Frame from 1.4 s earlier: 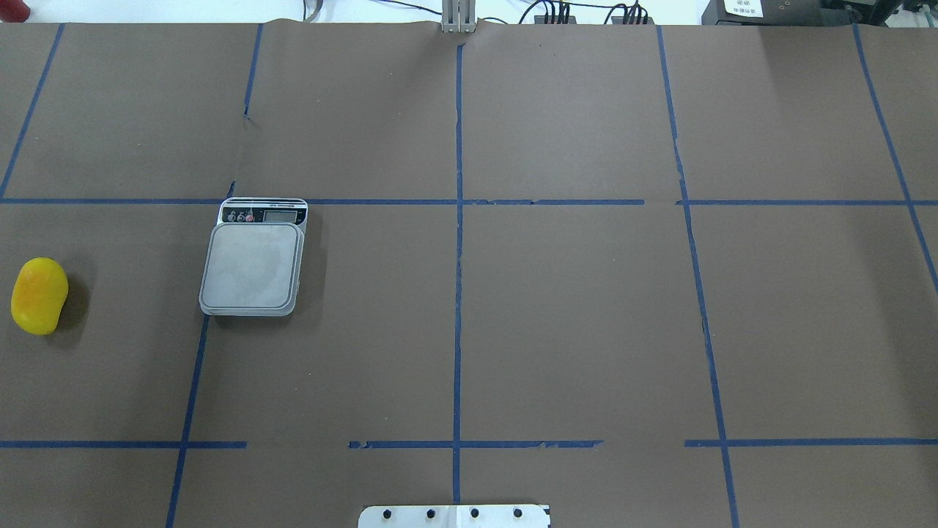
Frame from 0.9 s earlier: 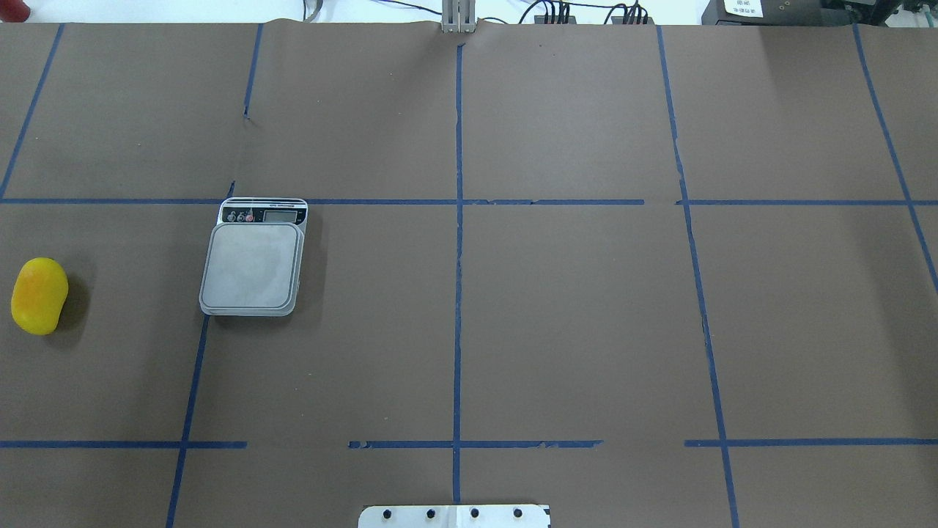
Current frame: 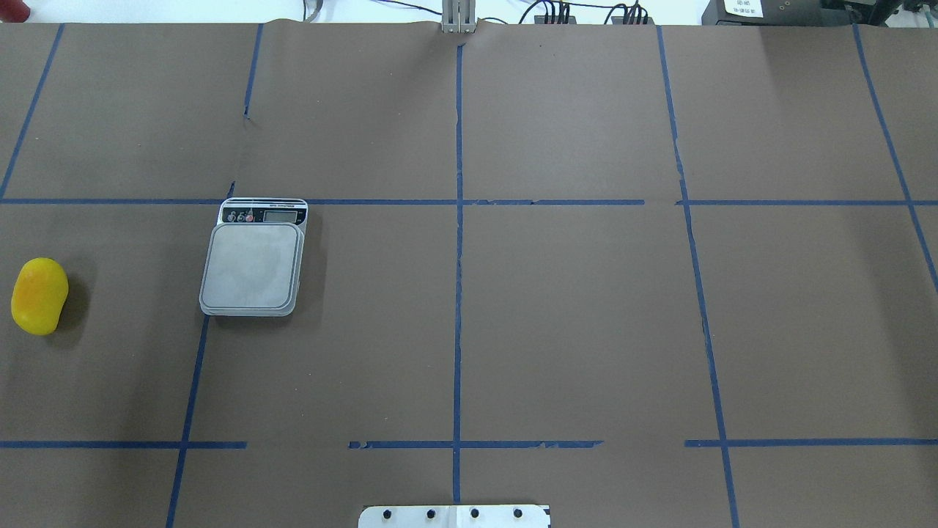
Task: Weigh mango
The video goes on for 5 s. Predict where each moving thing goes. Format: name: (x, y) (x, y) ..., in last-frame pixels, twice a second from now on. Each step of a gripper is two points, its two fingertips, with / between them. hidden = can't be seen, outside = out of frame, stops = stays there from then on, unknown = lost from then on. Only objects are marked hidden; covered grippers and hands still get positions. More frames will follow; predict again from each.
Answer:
yellow mango: (40, 296) (40, 296) (40, 296) (40, 296) (72, 277) (110, 255) (164, 246) (235, 258) stops
robot's left gripper: outside outside (6, 275)/(58, 276) (24, 291)/(75, 292) (43, 297)/(78, 296) (98, 255)/(135, 255) (189, 243)/(225, 245) (225, 255)/(261, 257) (227, 255)/(263, 257) (229, 254)/(264, 256) (214, 247)/(267, 250)

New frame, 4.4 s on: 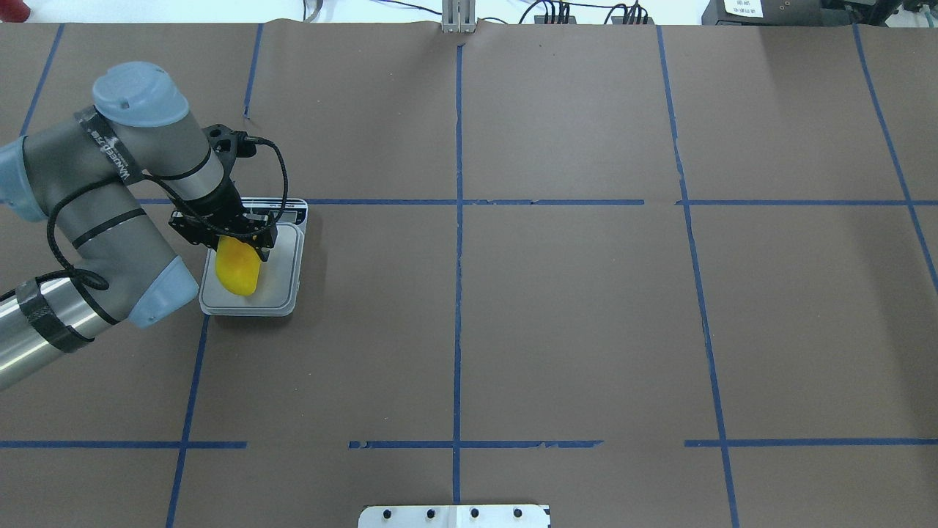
robot's left gripper: (229, 254)/(264, 256) (220, 251)/(267, 254) (182, 211)/(238, 211) (16, 160)/(80, 164) outside outside outside outside outside outside outside

